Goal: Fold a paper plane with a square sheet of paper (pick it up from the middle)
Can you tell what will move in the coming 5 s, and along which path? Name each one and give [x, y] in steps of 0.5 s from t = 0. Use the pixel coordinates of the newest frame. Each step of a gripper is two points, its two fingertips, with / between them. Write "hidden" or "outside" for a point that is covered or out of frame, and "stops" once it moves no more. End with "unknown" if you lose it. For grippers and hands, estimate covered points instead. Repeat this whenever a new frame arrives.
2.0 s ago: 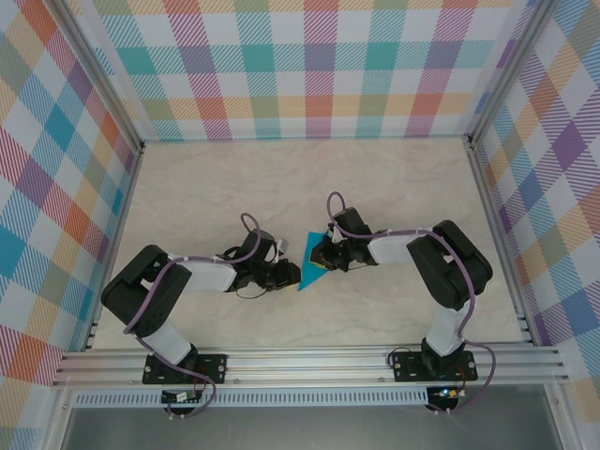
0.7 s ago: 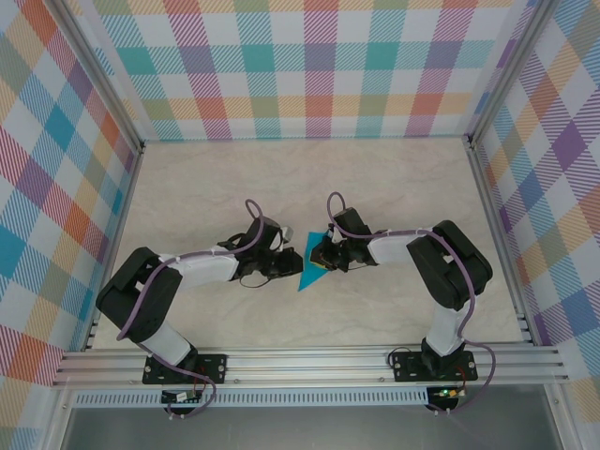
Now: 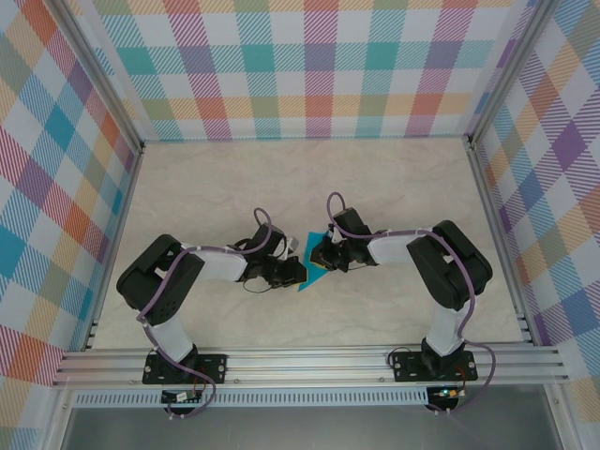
robot's right gripper: [311, 261]/[313, 262] [311, 261]/[313, 262] [311, 261]/[313, 262] [311, 261]/[313, 262] [311, 261]/[313, 262] [311, 261]/[313, 262] [309, 257]/[310, 258] [309, 254]/[311, 255] [310, 254]/[312, 255] [309, 249]/[312, 250] [316, 247]/[318, 249]

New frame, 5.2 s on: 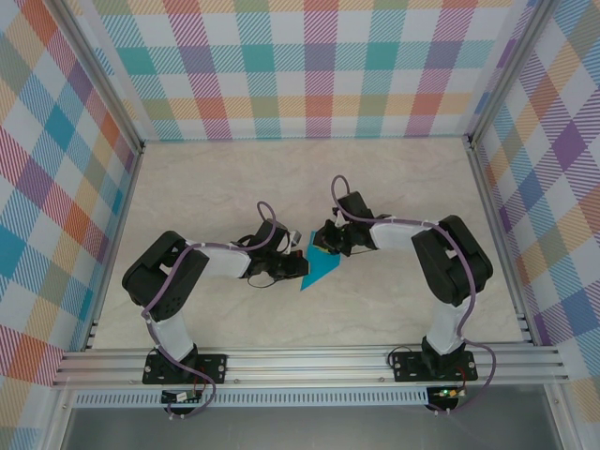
robot's right gripper: [313, 245]/[316, 246] [316, 243]/[318, 245] [324, 239]/[326, 240] [332, 234]/[334, 236] [338, 230]/[340, 232] [321, 233]/[321, 233] [318, 251]/[318, 251] [326, 242]/[326, 242] [334, 236]/[334, 236] [343, 227]/[344, 228] [319, 242]/[319, 242]

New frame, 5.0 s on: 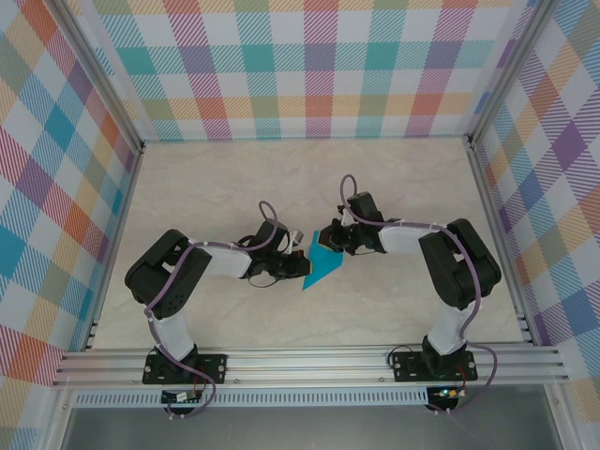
robot's left gripper: [311, 273]/[311, 273] [311, 273]/[311, 273] [317, 267]/[319, 267] [310, 282]/[312, 281] [301, 288]/[304, 288] [310, 282]/[313, 282] [304, 292]/[306, 291] [302, 281]/[304, 280] [313, 270]/[314, 270] stops
robot's right gripper: [319, 241]/[319, 242] [320, 250]/[320, 250] [320, 250]/[320, 250] [320, 251]/[320, 251] [320, 251]/[320, 251] [320, 251]/[320, 251] [320, 251]/[320, 251] [320, 251]/[320, 251] [320, 250]/[320, 251] [333, 246]/[342, 251] [336, 255]/[345, 261]

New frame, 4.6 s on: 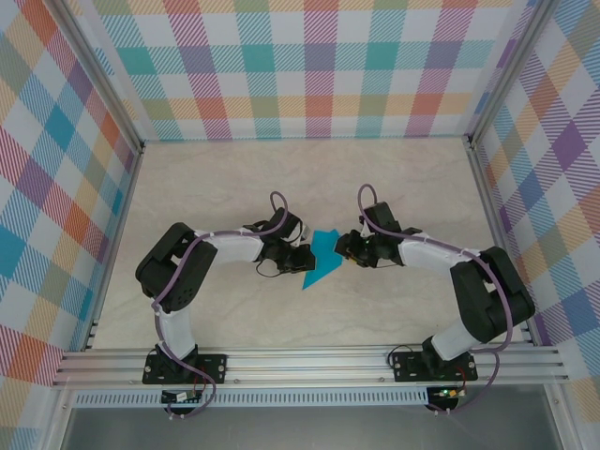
blue folded paper: [323, 256] [323, 256] [323, 256] [323, 256] [323, 255] [322, 255] [322, 255] [321, 255] [323, 252] [331, 244] [333, 254]
robot's left gripper: [313, 269]/[315, 269] [312, 265]/[316, 265] [310, 265]/[315, 265] [311, 266]/[315, 266] [310, 265]/[314, 264] [310, 264]/[313, 264] [311, 264]/[314, 263] [310, 263]/[313, 262] [310, 262]/[313, 261] [288, 250]/[293, 249] [253, 251]/[261, 248]
robot's right gripper: [337, 250]/[346, 256] [336, 256]/[344, 262] [334, 257]/[342, 263] [331, 253]/[338, 259] [330, 253]/[337, 260] [328, 255]/[335, 262] [324, 257]/[331, 265] [321, 252]/[326, 257] [318, 250]/[319, 251] [336, 233]/[337, 233] [343, 258]/[346, 258]

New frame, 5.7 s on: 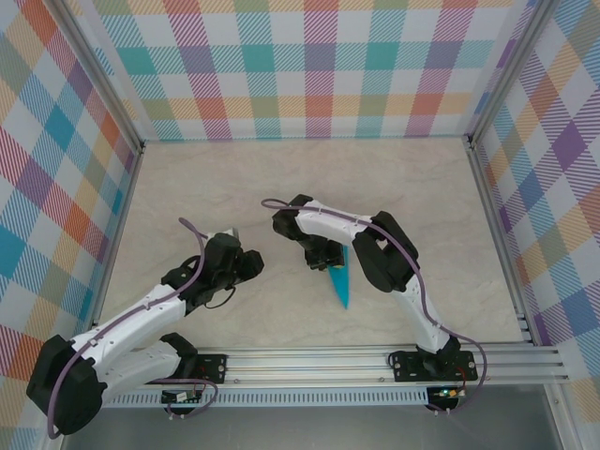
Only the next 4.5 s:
blue folded paper: [337, 269] [332, 271] [327, 271] [324, 270] [327, 272] [328, 272] stops
robot's left gripper: [247, 264]/[258, 260] [250, 264]/[261, 260] [252, 264]/[263, 260] [268, 270]/[279, 266] [281, 271]/[292, 267] [296, 274]/[309, 269] [305, 275]/[318, 270] [312, 275]/[324, 269] [319, 270]/[328, 265] [328, 265]/[330, 264]
robot's right gripper: [336, 268]/[340, 266] [332, 270]/[340, 268] [306, 256]/[330, 256] [335, 278]/[338, 278] [335, 277]/[336, 277] [339, 280]/[340, 282] stops

